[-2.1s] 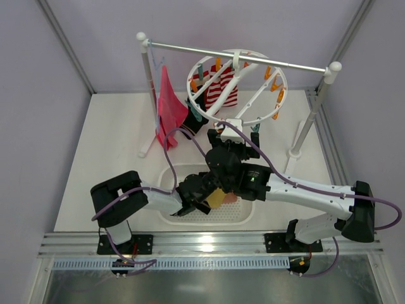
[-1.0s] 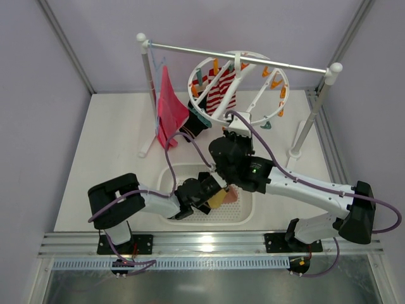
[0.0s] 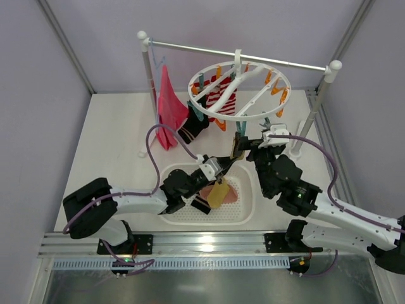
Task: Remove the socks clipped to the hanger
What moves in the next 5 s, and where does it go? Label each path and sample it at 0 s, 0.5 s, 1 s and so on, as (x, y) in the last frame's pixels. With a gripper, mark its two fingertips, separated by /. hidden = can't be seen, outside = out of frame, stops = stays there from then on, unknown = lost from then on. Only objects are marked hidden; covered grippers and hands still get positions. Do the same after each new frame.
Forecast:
mustard yellow sock: (237, 149) (235, 150) (234, 152) (235, 156) (235, 158) (236, 161) (237, 160) (236, 167) (234, 169) (218, 171) (194, 175)
black sock with white stripes: (194, 122) (194, 122) (195, 121) (194, 121) (193, 118) (191, 114) (187, 118) (188, 119) (188, 120) (190, 122) (190, 125)
red Santa sock: (202, 92) (203, 91) (204, 91) (203, 91) (201, 89) (199, 86) (194, 90) (195, 93) (197, 96) (197, 100) (196, 102)
red and white striped sock: (218, 98) (217, 96) (217, 94) (217, 93) (215, 91) (215, 90) (207, 93) (209, 96) (209, 99) (207, 100) (204, 101)
second red and white striped sock: (228, 95) (229, 91) (230, 91) (230, 91) (228, 88) (229, 87) (218, 90) (221, 94) (221, 95) (218, 94) (215, 94)
white round clip hanger: (239, 91) (239, 90) (239, 90) (238, 89) (235, 88) (230, 86) (229, 88) (229, 90) (231, 89) (232, 88) (234, 88)
robot's left gripper: (239, 156)/(239, 156) (235, 159)/(236, 159) (235, 159)/(235, 159) (237, 165)/(237, 165) (238, 167)/(238, 167) (240, 169)/(240, 169) (240, 171)/(241, 171) (242, 173)/(242, 174) (243, 176)/(243, 176) (227, 166)/(227, 167) (205, 178)/(205, 178)
robot's right gripper: (238, 132)/(266, 129) (241, 133)/(266, 125) (231, 133)/(251, 122) (227, 135)/(243, 122) (225, 137)/(237, 124) (223, 139)/(231, 126) (224, 136)/(230, 124) (227, 130)/(229, 126) (227, 136)/(233, 125) (234, 143)/(247, 129) (251, 143)/(271, 136)

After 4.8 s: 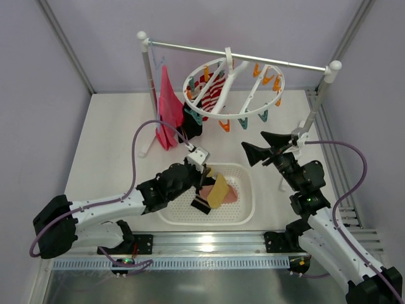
mustard yellow sock: (208, 172) (187, 177) stops
black sock with white stripes: (190, 123) (190, 126) (190, 127) (190, 127) (190, 127) (190, 127) (189, 128) (198, 135) (211, 149) (225, 166) (231, 173)
red Santa sock: (196, 101) (197, 102) (197, 102) (197, 102) (197, 102) (197, 102) (196, 103) (193, 111) (192, 123) (196, 135) (201, 140)
red and white striped sock: (205, 99) (204, 101) (203, 101) (204, 101) (204, 101) (204, 101) (203, 101) (201, 103) (199, 111) (195, 121) (191, 123)
second red and white striped sock: (216, 93) (215, 93) (214, 93) (215, 93) (215, 93) (215, 93) (215, 94) (212, 96) (204, 104) (193, 115) (188, 118)
robot's left gripper: (210, 169)/(210, 169) (198, 179)/(212, 186) (188, 179)/(209, 190) (165, 147)/(188, 151) (186, 137)/(207, 146) (182, 124)/(204, 128) (188, 119)/(190, 119) (196, 130)/(196, 130) (215, 144)/(215, 145) (239, 172)/(239, 172) (237, 172)/(237, 172)
robot's right gripper: (244, 142)/(262, 132) (254, 141)/(275, 136) (254, 141)/(275, 137) (255, 144)/(276, 139) (254, 144)/(275, 139) (252, 145)/(272, 139) (250, 145)/(270, 139) (252, 145)/(272, 138) (261, 141)/(283, 139) (266, 141)/(288, 140) (258, 149)/(279, 141)

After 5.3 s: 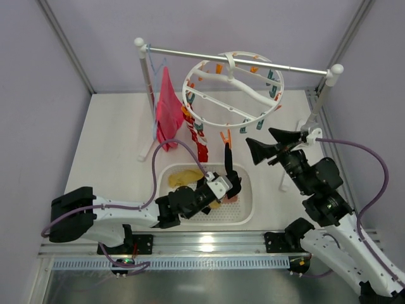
black sock with white stripes: (231, 174) (228, 175) (228, 178) (226, 180) (227, 184) (225, 185) (217, 185) (215, 194) (218, 197) stops
robot's left gripper: (236, 175)/(236, 175) (233, 175)/(233, 175) (233, 177)/(233, 177) (234, 178)/(234, 179) (235, 180)/(235, 181) (233, 184)/(233, 184) (220, 179)/(221, 179) (217, 193)/(219, 195) (208, 188)/(225, 206) (197, 177)/(217, 193) (193, 152)/(210, 163)
robot's right gripper: (247, 138)/(268, 128) (212, 132)/(240, 122) (217, 140)/(246, 131) (213, 141)/(240, 133) (225, 134)/(229, 132) (217, 138)/(243, 131) (230, 143)/(258, 138) (245, 151)/(273, 147) (249, 152)/(277, 149) stops

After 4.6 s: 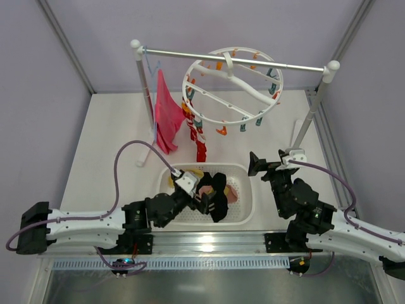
red Santa sock: (199, 141) (199, 141) (199, 141) (200, 141) (204, 144) (208, 153) (206, 161) (205, 169) (208, 170) (209, 170) (211, 169)
red and white striped sock: (191, 123) (191, 123) (191, 123) (191, 123) (192, 125) (188, 132) (189, 137) (192, 140) (192, 138) (194, 136) (198, 133)
robot's left gripper: (195, 174)/(215, 190) (195, 152)/(212, 162) (195, 147)/(214, 155) (196, 149)/(211, 153) (213, 154)/(213, 154) (216, 171)/(217, 171) (204, 173)/(205, 173) (202, 176)/(203, 176) (206, 174)/(206, 175) (207, 176)/(207, 176) (208, 177)/(209, 177)
robot's right gripper: (251, 152)/(278, 149) (251, 152)/(278, 150) (250, 153)/(277, 150) (249, 153)/(276, 150) (247, 153)/(274, 150) (245, 152)/(272, 149) (220, 151)/(244, 137) (200, 135)/(223, 115) (189, 143)/(208, 123) (191, 145)/(211, 128) (195, 137)/(217, 124)

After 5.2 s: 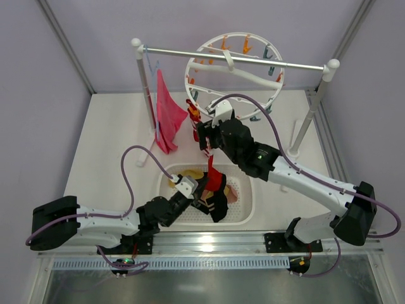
red Santa sock: (213, 168) (210, 166) (211, 175) (212, 178) (216, 178) (218, 180) (220, 189) (221, 199) (216, 202) (213, 203) (213, 203)
red and white striped sock: (200, 132) (195, 130) (197, 132) (197, 133) (197, 137) (194, 138) stops
second red and white striped sock: (194, 121) (191, 120) (192, 122) (193, 125) (190, 129) stops
white round clip hanger: (235, 77) (234, 75) (235, 77) (230, 78) (229, 84) stops
robot's left gripper: (209, 177)/(209, 177) (211, 178)/(211, 179) (206, 177)/(207, 177) (206, 161)/(225, 174) (213, 168)/(230, 179) (218, 171)/(218, 171) (219, 175)/(219, 175) (202, 185)/(220, 201) (188, 172)/(210, 185) (171, 149)/(195, 155) (188, 146)/(209, 153)
robot's right gripper: (198, 132)/(218, 123) (212, 121)/(214, 120) (212, 123)/(218, 120) (207, 131)/(231, 121) (217, 134)/(241, 123) (219, 137)/(244, 125) (226, 135)/(252, 125) (227, 135)/(253, 125) (229, 136)/(255, 126) (232, 136)/(257, 127) (233, 135)/(259, 126)

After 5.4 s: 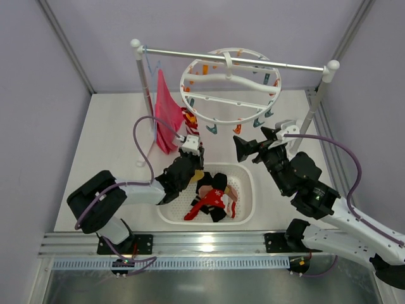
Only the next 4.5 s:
red and white striped sock: (193, 137) (193, 138) (195, 140) (201, 151) (210, 161) (217, 167) (222, 172) (225, 174) stops
second red and white striped sock: (190, 128) (188, 126) (187, 126) (190, 130) (194, 135) (197, 138) (200, 140) stops
robot's left gripper: (199, 147)/(204, 148) (197, 152)/(197, 153) (196, 159)/(196, 159) (205, 167)/(206, 167) (214, 171)/(214, 171) (221, 177)/(221, 177) (226, 181)/(226, 181) stops
robot's right gripper: (235, 135)/(261, 127) (231, 136)/(257, 126) (196, 134)/(217, 114) (184, 144)/(197, 122) (189, 146)/(202, 123) (193, 145)/(209, 125) (197, 141)/(217, 125) (198, 140)/(221, 126) (200, 133)/(223, 123) (214, 123)/(219, 121)

